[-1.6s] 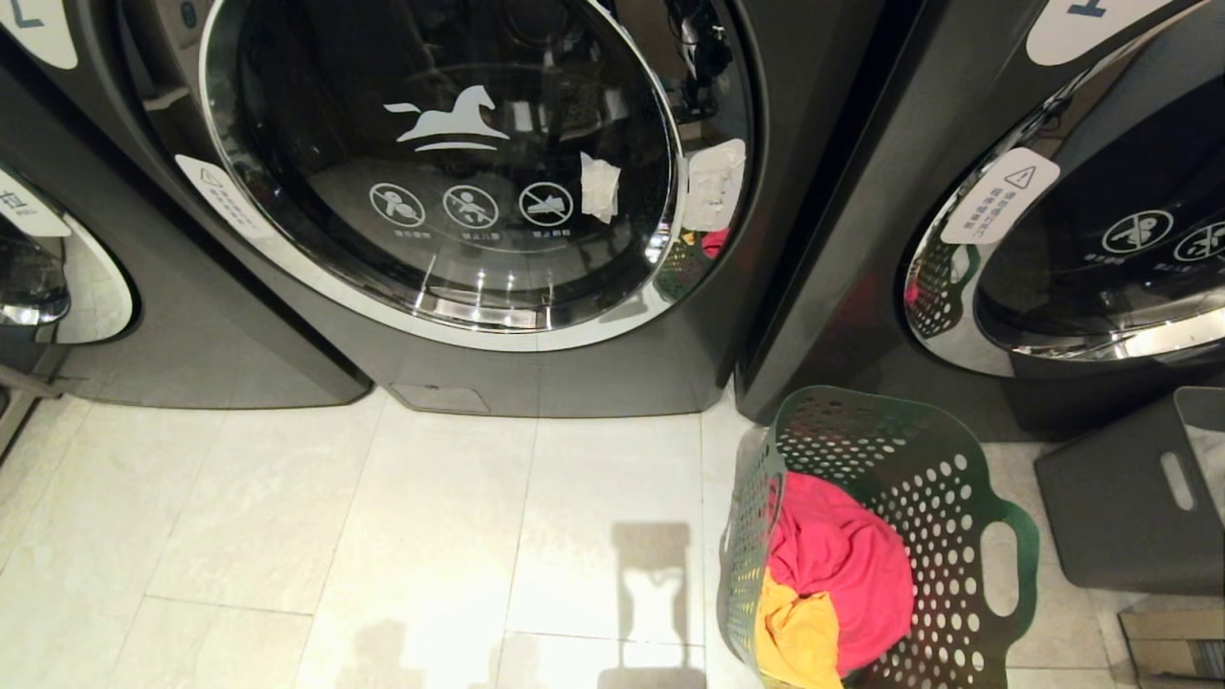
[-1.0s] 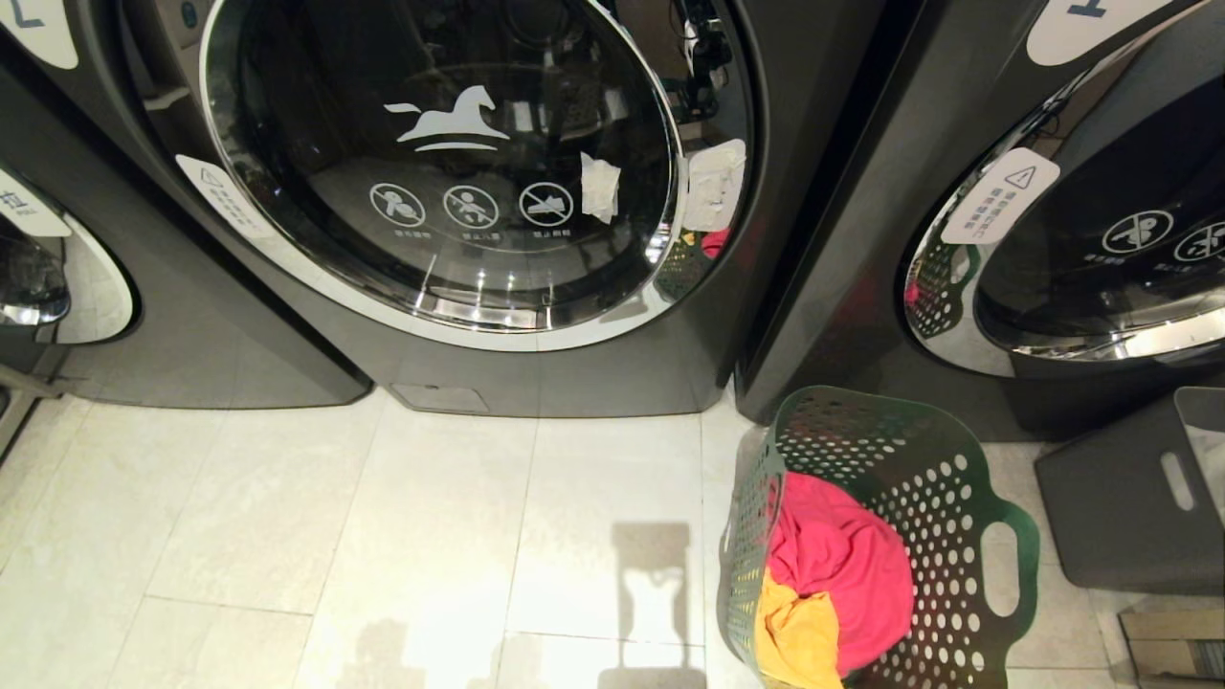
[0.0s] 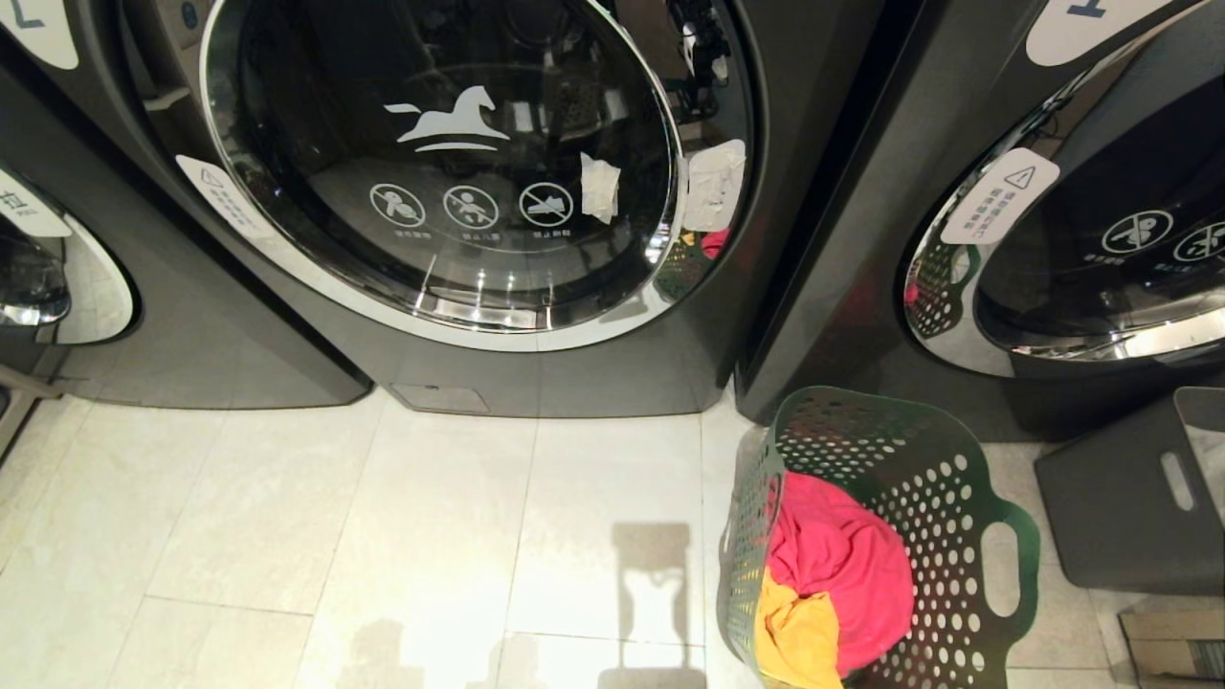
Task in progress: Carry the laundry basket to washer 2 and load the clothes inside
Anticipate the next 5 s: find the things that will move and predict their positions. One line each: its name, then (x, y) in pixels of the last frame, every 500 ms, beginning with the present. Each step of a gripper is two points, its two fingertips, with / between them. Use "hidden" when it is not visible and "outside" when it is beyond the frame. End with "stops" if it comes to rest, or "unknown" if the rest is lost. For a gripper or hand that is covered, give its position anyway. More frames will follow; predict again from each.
round glass washer door: (450, 117) (450, 117) (450, 117) (450, 117) (459, 136) (479, 179) (499, 225) (516, 271) (526, 308) stops

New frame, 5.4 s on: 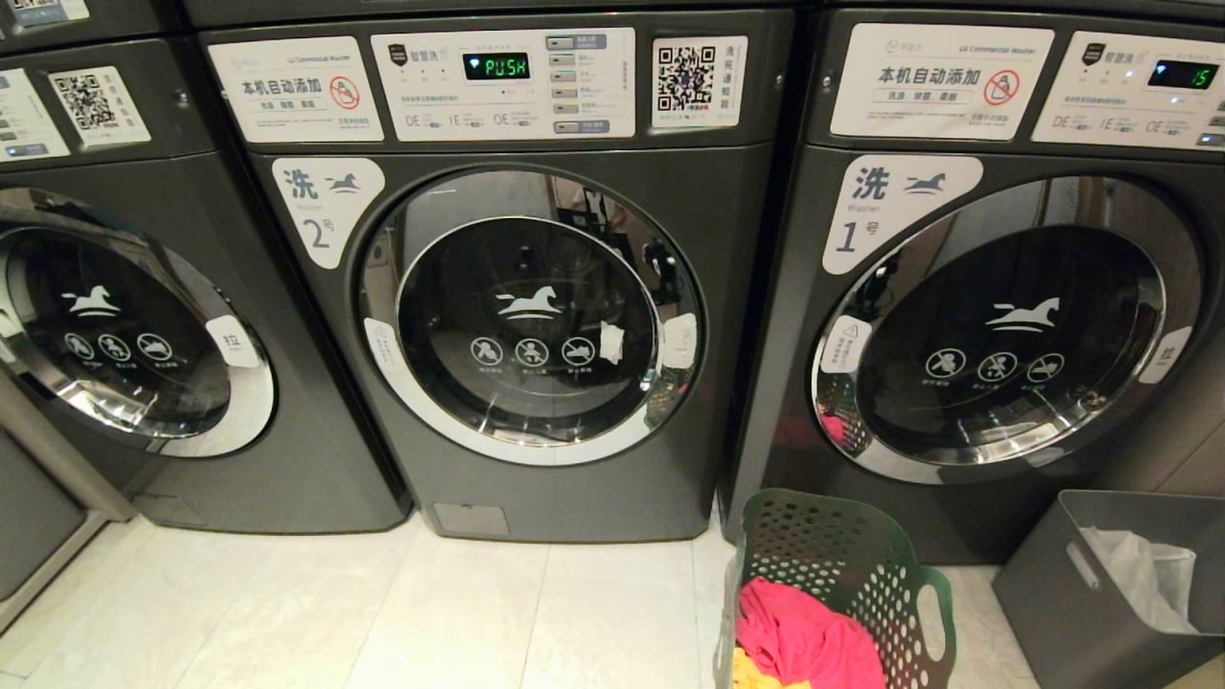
round glass washer door: (528, 314) (528, 314) (528, 314) (530, 314) (497, 315) (446, 316) (394, 317) (342, 318) (326, 328) (315, 339) (312, 343)

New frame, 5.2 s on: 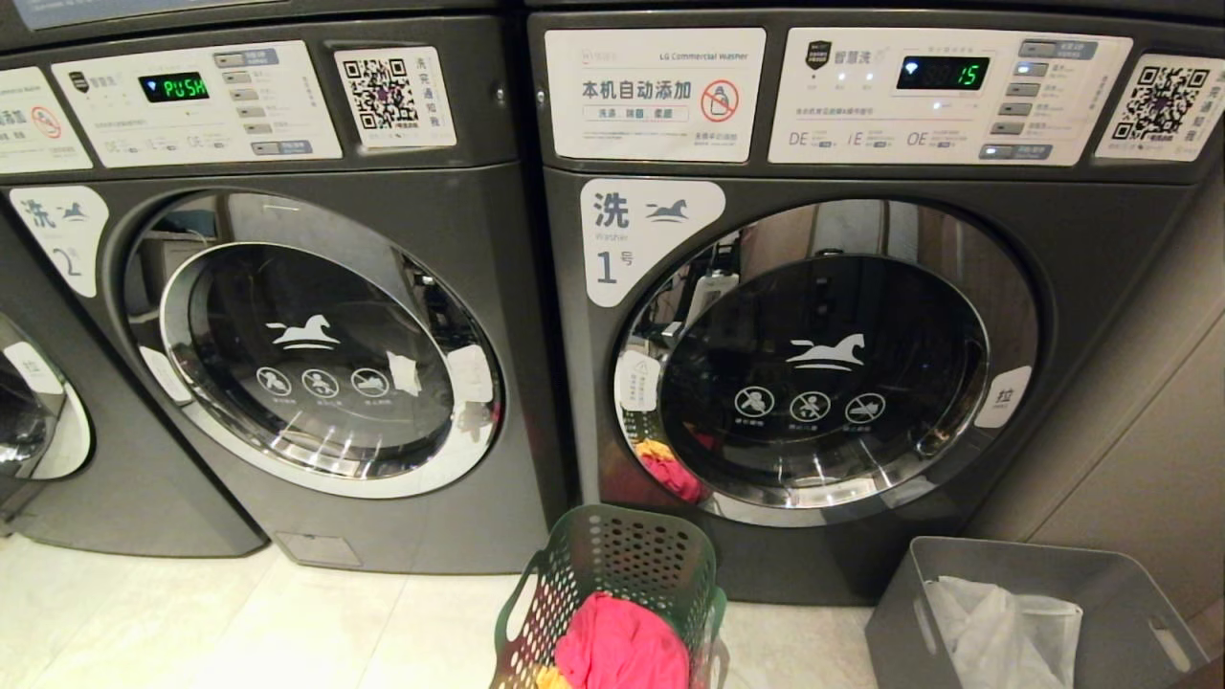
robot's left gripper: outside outside (175, 376)/(178, 375) (272, 395)/(273, 395) (307, 388)/(333, 388) (351, 374)/(380, 397) (383, 376)/(400, 409) (413, 374)/(434, 403) (433, 371)/(458, 397) (455, 372)/(479, 399) (468, 374)/(492, 401)

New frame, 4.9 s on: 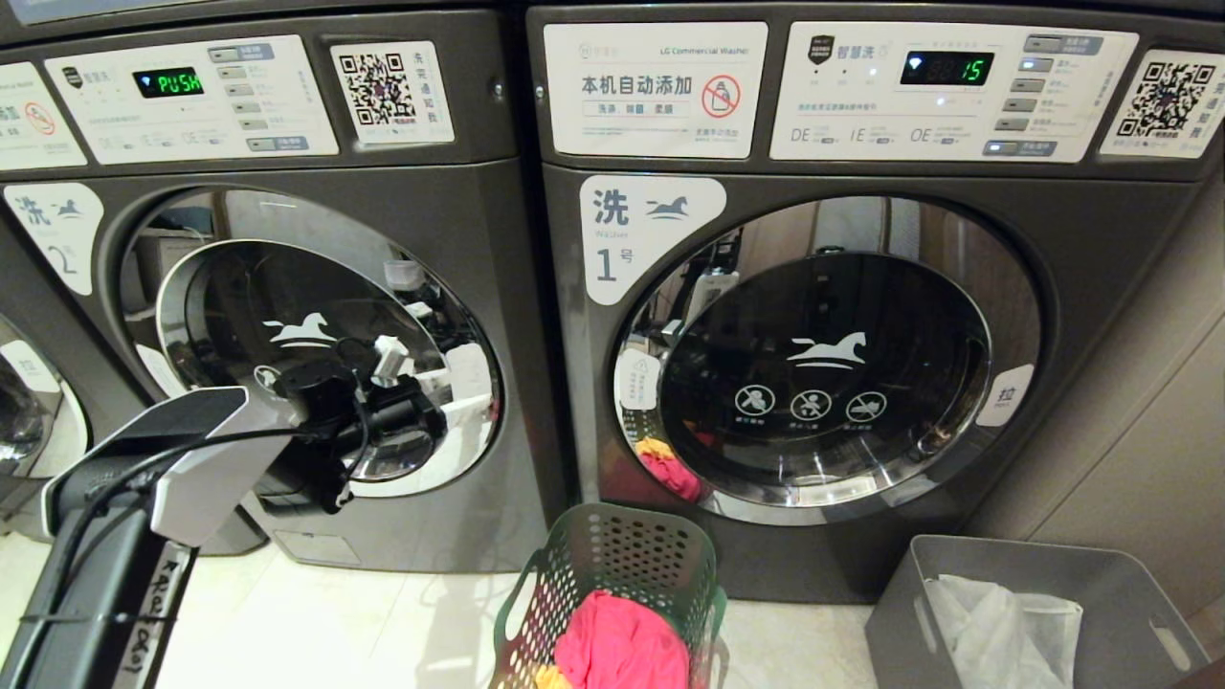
round glass washer door: (312, 343) (313, 341) (313, 340) (312, 339) (307, 342) (303, 344) (304, 348) (300, 353) (281, 366) (244, 393) (201, 426)
robot's left gripper: (467, 373)/(491, 400) (483, 371)/(503, 402) (501, 375)/(517, 410) (499, 364)/(513, 399) (503, 374)/(513, 410) (503, 386)/(512, 421) (505, 406)/(509, 441) (499, 400)/(506, 432) (451, 406)/(456, 436) (281, 416)/(281, 454) outside

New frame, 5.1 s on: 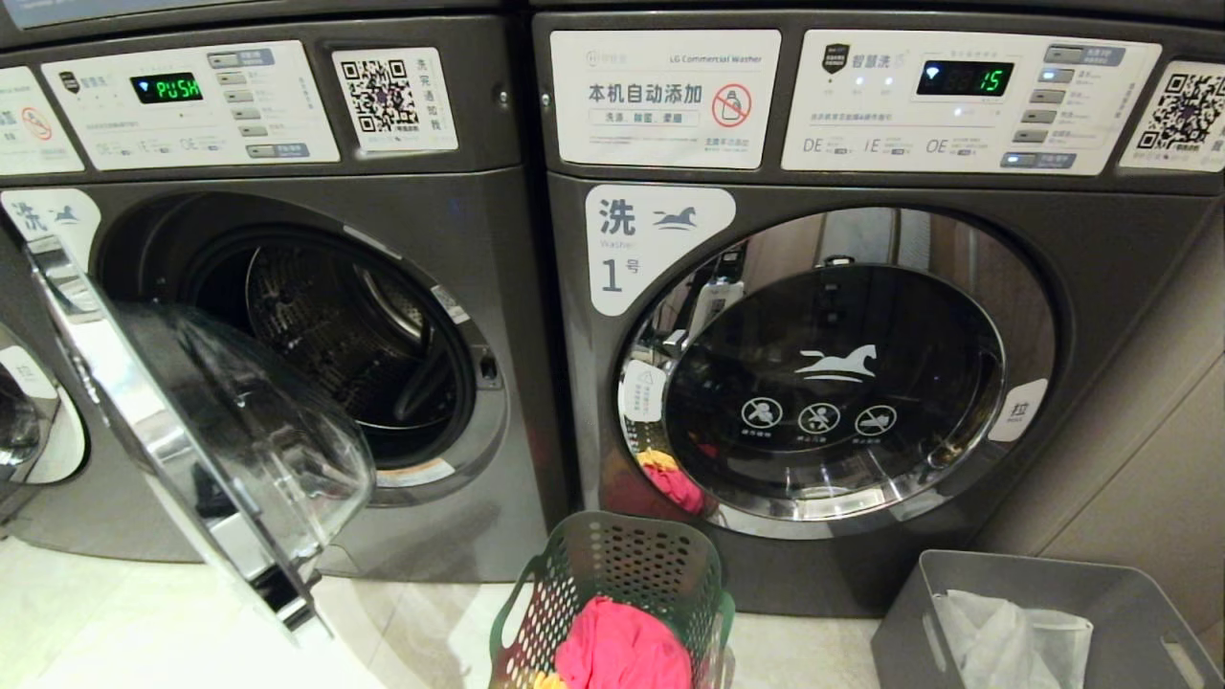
round glass washer door: (195, 431) (103, 489) (63, 509) (47, 511) (50, 511) (57, 511) (64, 509) (56, 509) (19, 501) (5, 485) (2, 466)
robot's left gripper: outside outside outside outside outside/(46, 229) outside/(106, 320) outside/(103, 367) outside/(15, 373) outside outside outside

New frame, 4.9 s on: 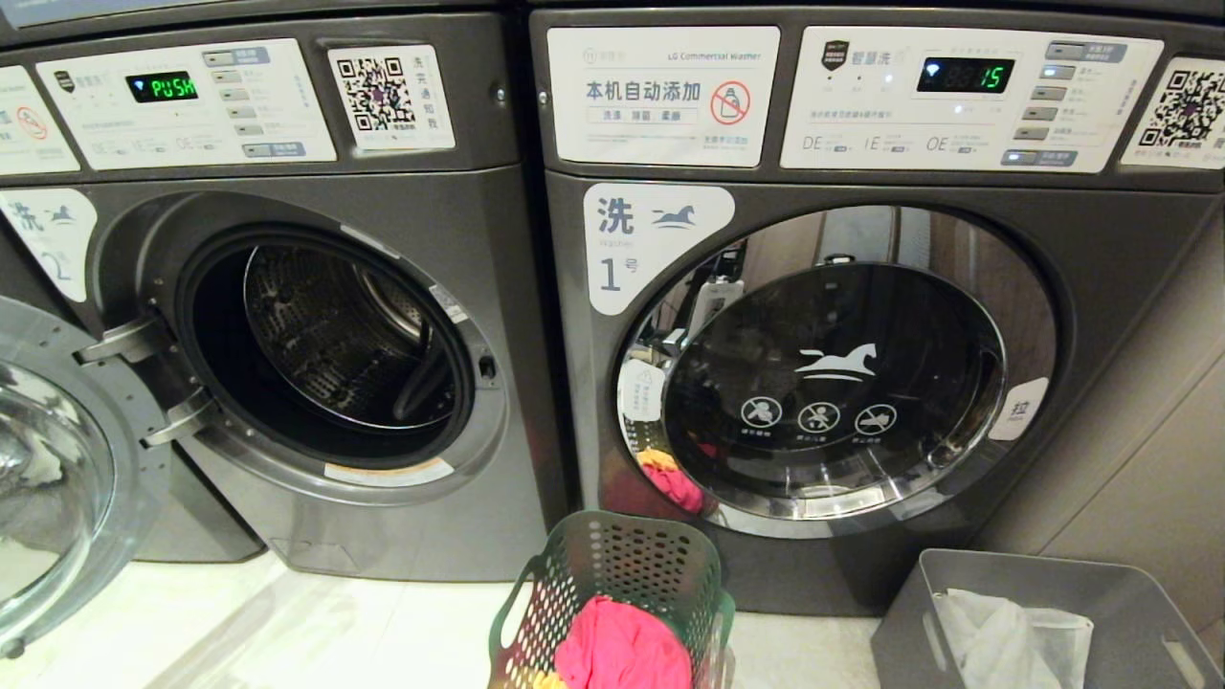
round glass washer door: (2, 469) (3, 450) (4, 446) (4, 450) (4, 449) (6, 442) (6, 442) (18, 426) (34, 408) (31, 411) (61, 410)
robot's left gripper: outside outside (124, 657)/(129, 657) outside outside stops

